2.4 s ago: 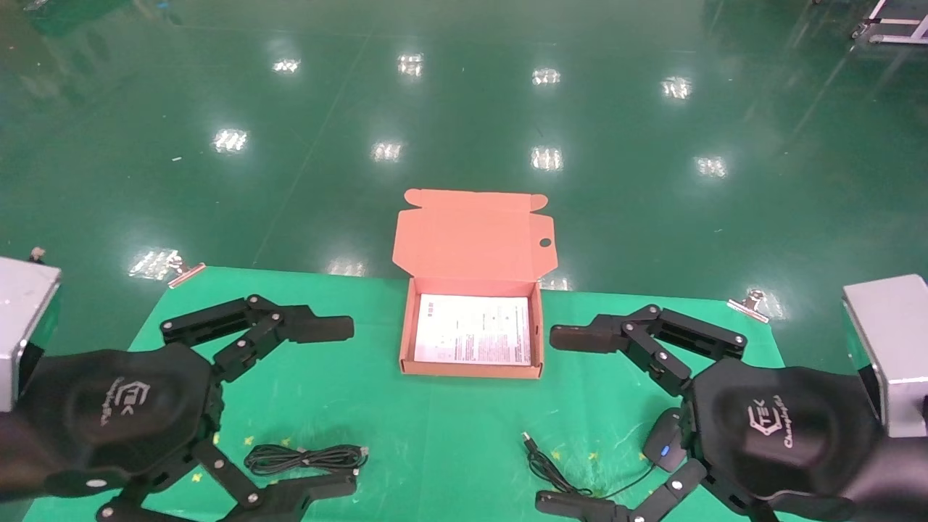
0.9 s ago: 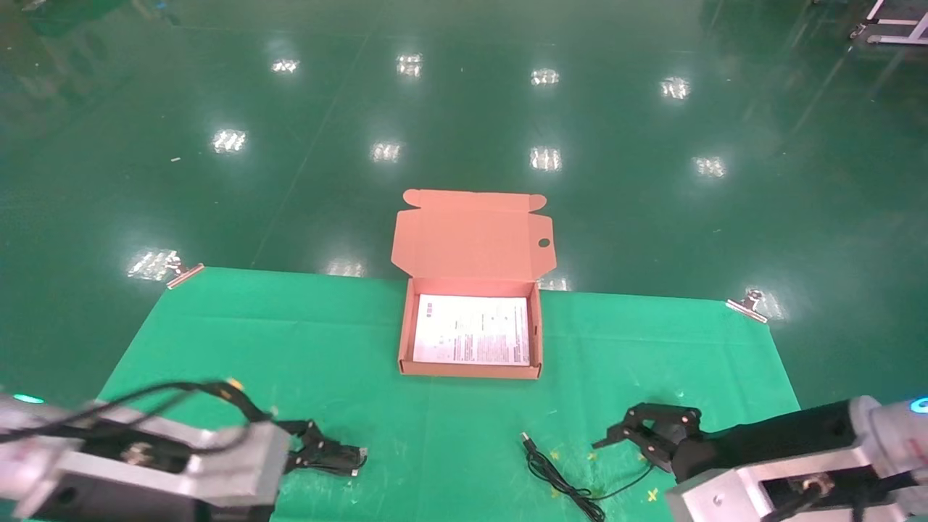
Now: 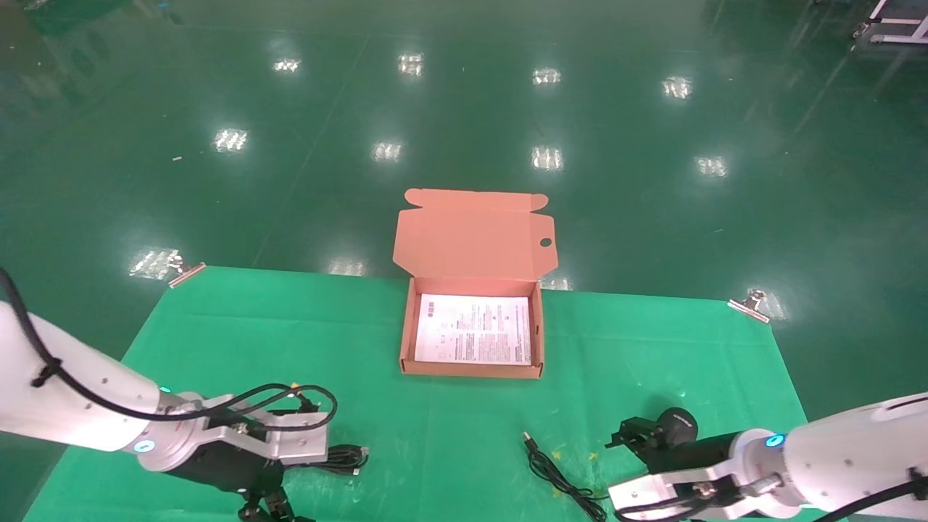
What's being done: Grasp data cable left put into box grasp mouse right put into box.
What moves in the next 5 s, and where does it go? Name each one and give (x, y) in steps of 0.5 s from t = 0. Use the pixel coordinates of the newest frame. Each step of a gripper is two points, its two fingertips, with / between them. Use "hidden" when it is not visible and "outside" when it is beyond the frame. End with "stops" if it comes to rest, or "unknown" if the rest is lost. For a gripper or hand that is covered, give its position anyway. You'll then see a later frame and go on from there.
coiled black data cable: (306, 460) (306, 460) (306, 460) (306, 460) (306, 460) (306, 460) (307, 460) (298, 441) (296, 340) (319, 202) (342, 132)
black wired mouse: (670, 438) (670, 438) (670, 438) (670, 438) (670, 438) (670, 438) (670, 438) (666, 436) (595, 347) (555, 204) (454, 171)
robot's left gripper: outside/(316, 459) (308, 501)/(306, 443) (305, 493)/(298, 440) (302, 491)/(295, 438) (301, 491)/(294, 439) (303, 486)/(298, 444) (304, 477)/(302, 456) (298, 457)/(298, 449) (285, 352)/(285, 345) (310, 219)/(308, 212) (327, 146)/(325, 139)
robot's right gripper: outside/(613, 466) (617, 520)/(599, 457) (591, 515)/(582, 454) (578, 521)/(574, 461) outside/(571, 465) (573, 518)/(571, 471) (570, 506)/(570, 483) (576, 469)/(576, 462) (596, 311)/(597, 305) (533, 141)/(535, 135) (469, 73)/(471, 66)

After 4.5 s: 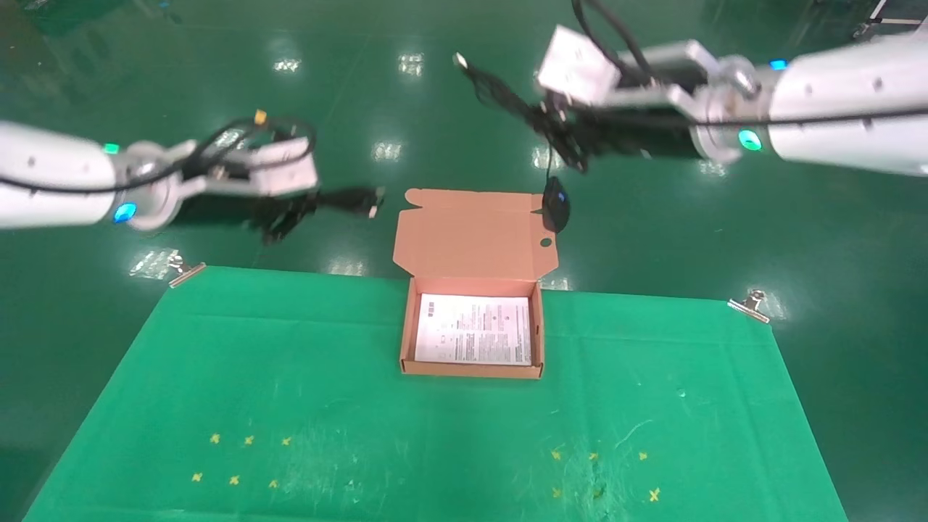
coiled black data cable: (319, 202) (342, 132) (316, 165) (273, 198) (270, 199) (270, 199) (293, 209) (364, 238) (425, 271) (467, 301) (470, 319)
black wired mouse: (555, 204) (454, 171) (493, 231) (447, 279) (453, 320) (443, 331) (444, 341) (446, 348) stops
robot's left gripper: (310, 219)/(308, 212) (327, 146)/(325, 139) (305, 174)/(303, 167) (263, 206)/(260, 200) (257, 209)/(255, 202) (257, 209)/(255, 203) (275, 216)/(273, 210) (359, 249)/(358, 242) (435, 282)/(434, 276) (462, 307)/(461, 301) (460, 304)/(460, 295)
robot's right gripper: (533, 141)/(535, 135) (469, 73)/(471, 66) (450, 132)/(452, 125) (433, 209)/(435, 203) (420, 255)/(422, 250) (447, 282)/(449, 277) (458, 285)/(460, 278) (503, 263)/(511, 243) (561, 253)/(580, 213) (581, 256)/(606, 204) (582, 253)/(608, 199)

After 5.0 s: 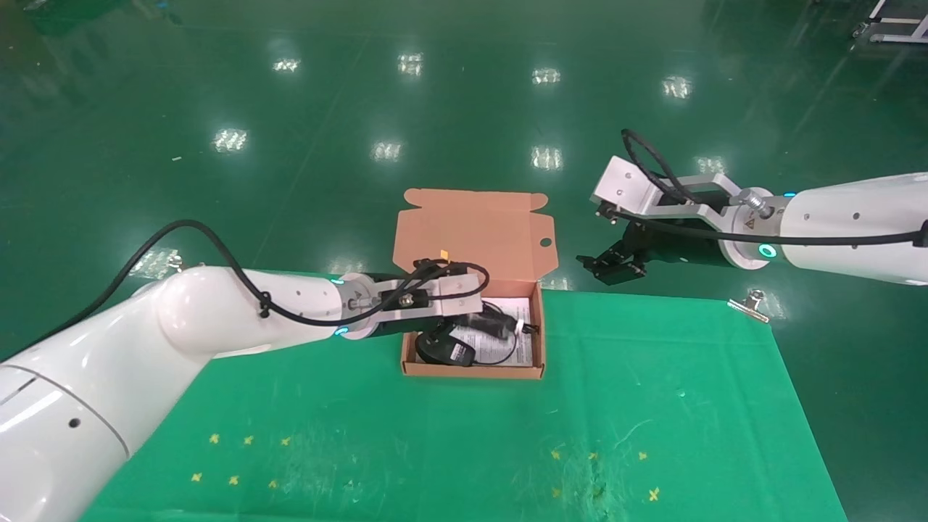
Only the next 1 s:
robot's left gripper: (460, 304)/(460, 295) (443, 246)/(437, 220) (442, 278)/(425, 233)
robot's right gripper: (582, 253)/(608, 199) (589, 216)/(612, 157) (564, 275)/(587, 218)

